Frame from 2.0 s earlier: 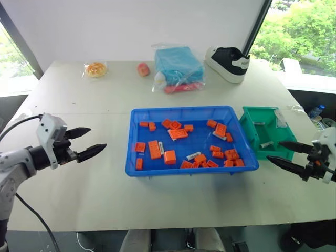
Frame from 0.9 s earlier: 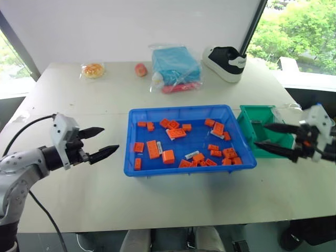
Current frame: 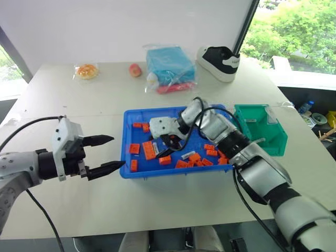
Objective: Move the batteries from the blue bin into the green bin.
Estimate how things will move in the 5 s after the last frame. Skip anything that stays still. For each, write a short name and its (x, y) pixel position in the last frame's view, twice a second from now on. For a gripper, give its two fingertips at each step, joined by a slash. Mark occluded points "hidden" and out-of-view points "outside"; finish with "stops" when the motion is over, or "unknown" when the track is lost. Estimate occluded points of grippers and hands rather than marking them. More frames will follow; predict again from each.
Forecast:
white battery: (155, 149) (160, 150) (164, 150) (164, 149) (161, 142) (198, 127) (260, 128) (263, 142) stops
orange cube brick: (165, 158) (170, 153) (173, 150) (177, 144) (181, 143) stops
left gripper: (114, 138)/(126, 162) (116, 138)/(128, 161) (117, 135)/(129, 159) (117, 131)/(129, 154) (119, 129)/(131, 152) (125, 130)/(136, 153) (133, 130)/(141, 154) (133, 129)/(143, 153) (130, 127)/(141, 151) stops
right gripper: (149, 139)/(156, 157) (156, 143)/(161, 160) (163, 146)/(160, 157) (164, 146)/(166, 153) (161, 140)/(163, 145) (200, 126)/(199, 131) (257, 110)/(250, 118) (232, 104)/(220, 117) (179, 123)/(171, 136) (168, 126)/(160, 138) (164, 128)/(156, 140)

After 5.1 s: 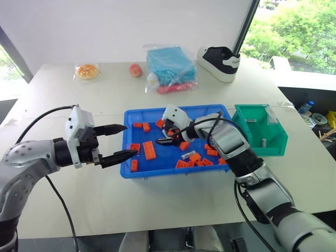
white battery: (166, 135) (166, 134) (185, 133) (233, 130) (255, 137) hidden hidden hidden hidden (255, 139) (257, 138)
white battery: (188, 155) (188, 155) (188, 155) (189, 155) (190, 155) (190, 155) (190, 155) (189, 154) (193, 148) (213, 120) (251, 120)
long orange brick: (177, 132) (179, 133) (181, 133) (182, 133) (184, 133) (183, 133) (183, 133) (183, 133) (183, 133) (184, 131) (185, 129)
left gripper: (128, 128)/(138, 151) (128, 127)/(139, 150) (130, 126)/(141, 150) (133, 126)/(143, 150) (137, 126)/(145, 150) (135, 128)/(145, 152) (133, 129)/(144, 152) (134, 126)/(145, 150) (134, 125)/(145, 149) stops
right gripper: (163, 129)/(155, 141) (166, 130)/(159, 141) (187, 129)/(180, 138) (235, 126)/(228, 131) (261, 123)/(250, 130) (222, 132)/(217, 146) (191, 141)/(192, 160) (191, 144)/(191, 158) (194, 142)/(194, 151) (216, 118)/(214, 124) (257, 107)/(250, 114)

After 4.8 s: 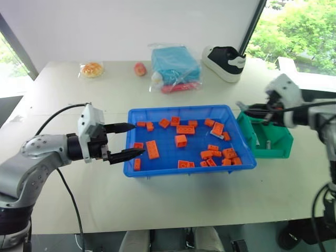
white battery: (257, 140) (257, 135) hidden hidden hidden hidden hidden (253, 134) hidden hidden (257, 135)
white battery: (243, 107) (264, 140) (266, 141) hidden hidden hidden hidden (259, 138) hidden hidden (262, 139)
long orange brick: (218, 129) (216, 128) (218, 129) (218, 129) (215, 128) (208, 126) (205, 126) (203, 125) (206, 126) (207, 127) (202, 127)
right gripper: (246, 107)/(244, 112) (273, 108)/(259, 117) (230, 119)/(217, 128) (212, 123)/(212, 130) (204, 125)/(205, 130) (201, 125)/(202, 129) (197, 117)/(193, 121) (218, 114)/(206, 128) (215, 123)/(202, 138) (212, 128)/(204, 137) (213, 122)/(205, 133)

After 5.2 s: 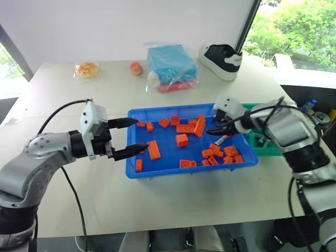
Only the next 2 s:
white battery: (220, 140) (219, 140) (218, 138) (218, 127) (261, 127)
right gripper: (213, 119)/(205, 131) (221, 132)/(227, 146) (217, 135)/(220, 142) (218, 124)/(218, 130) (264, 120)/(257, 123)

